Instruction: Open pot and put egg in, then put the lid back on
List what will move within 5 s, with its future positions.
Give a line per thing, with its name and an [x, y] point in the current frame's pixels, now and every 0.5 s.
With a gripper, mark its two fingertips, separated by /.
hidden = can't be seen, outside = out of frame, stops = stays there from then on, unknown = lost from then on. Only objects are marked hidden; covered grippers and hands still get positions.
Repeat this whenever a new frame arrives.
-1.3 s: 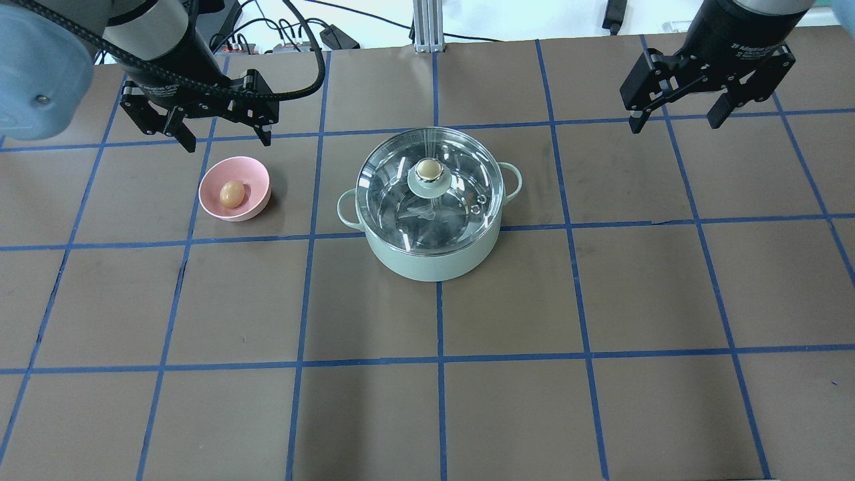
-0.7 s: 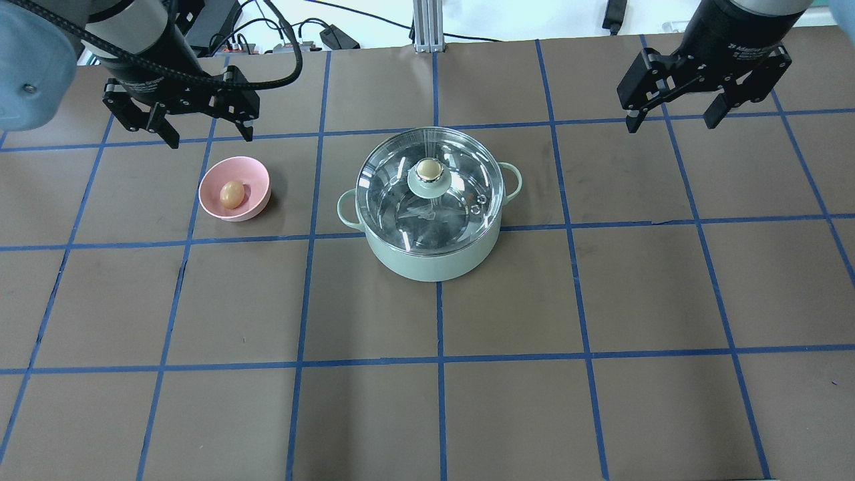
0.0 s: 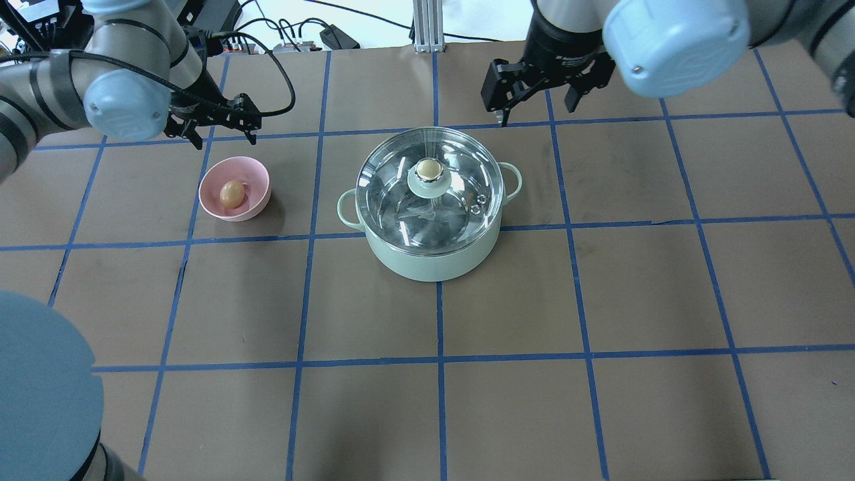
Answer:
glass pot lid with knob: [430, 190] [430, 190] [430, 190] [430, 190] [430, 190] [430, 190] [443, 182] [458, 173] [507, 154] [600, 129] [682, 122]
robot's left gripper: [203, 145]/[252, 140] [217, 153]/[262, 152] [191, 174]/[237, 172] [199, 186]/[244, 182] [206, 184]/[249, 184] [209, 187]/[252, 187] [213, 191]/[255, 189] [217, 194]/[256, 191] [224, 197]/[255, 195] [229, 197]/[250, 195] [222, 186]/[244, 185]
robot's right gripper: [507, 124]/[569, 111] [431, 145]/[487, 130] [408, 166]/[461, 151] [408, 176]/[459, 162] [402, 185]/[452, 170] [409, 194]/[452, 180] [414, 190]/[441, 181] [422, 178]/[452, 169] [496, 143]/[531, 136] [587, 116]/[623, 109] [672, 109]/[711, 104]

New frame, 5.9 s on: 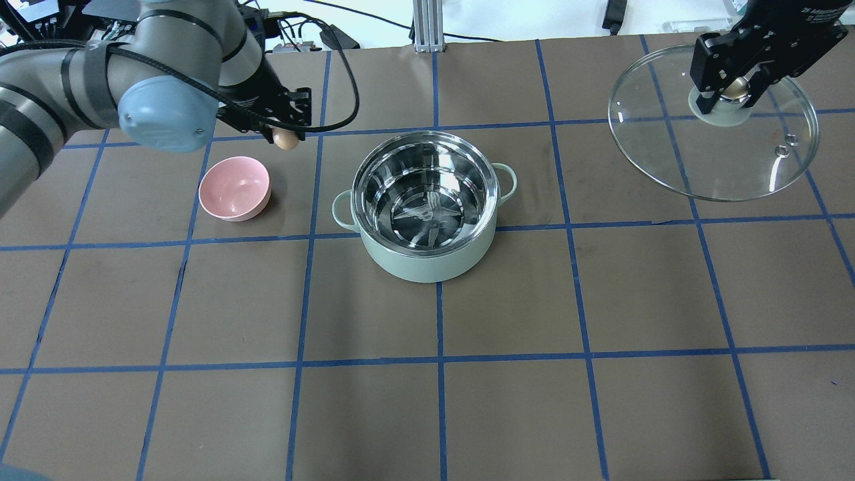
glass pot lid with knob: [713, 123] [712, 124] [711, 124] [711, 124] [705, 126] [655, 130] [564, 142] [490, 159] [429, 177] [421, 182] [422, 187]
brown egg: [285, 135] [357, 166] [410, 192] [415, 202] [412, 206] [408, 208] [406, 208] [409, 208] stops
robot's left gripper: [277, 138]/[304, 135] [369, 164]/[397, 162] [400, 197]/[426, 196] [403, 202]/[428, 201] [388, 181]/[440, 177] [334, 158]/[393, 149] [229, 136]/[294, 119] [198, 170]/[269, 155] [197, 175]/[268, 166] stops
robot's right gripper: [707, 110]/[746, 104] [705, 111]/[744, 106] [705, 112]/[744, 106] [705, 112]/[744, 106] [703, 112]/[742, 106] [652, 119]/[690, 111] [557, 133]/[589, 121] [463, 159]/[491, 145] [420, 174]/[446, 160] [413, 180]/[439, 166] [415, 186]/[440, 172]

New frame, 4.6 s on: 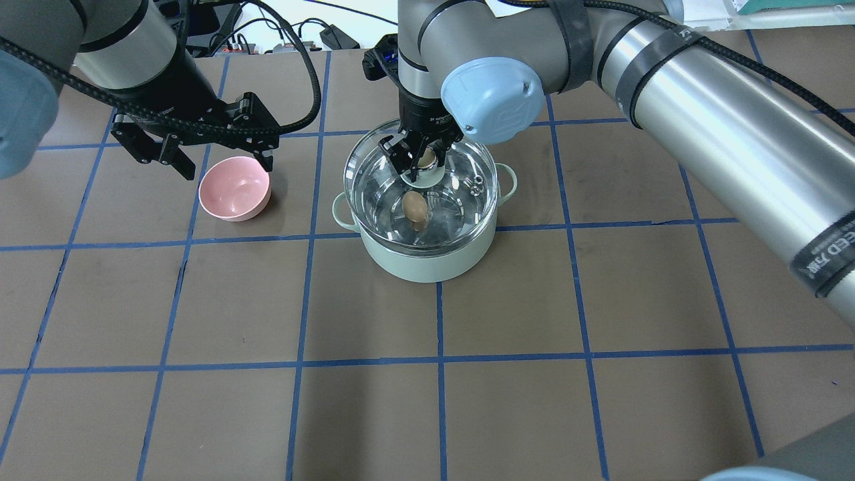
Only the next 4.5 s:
robot's right gripper: [414, 181]/[439, 168] [416, 187]/[441, 174] [416, 191]/[441, 177] [417, 193]/[442, 180] [414, 195]/[442, 180] [410, 189]/[457, 164] [495, 145]/[552, 125] [626, 114]/[698, 106] [666, 110]/[744, 104] [667, 112]/[746, 106]

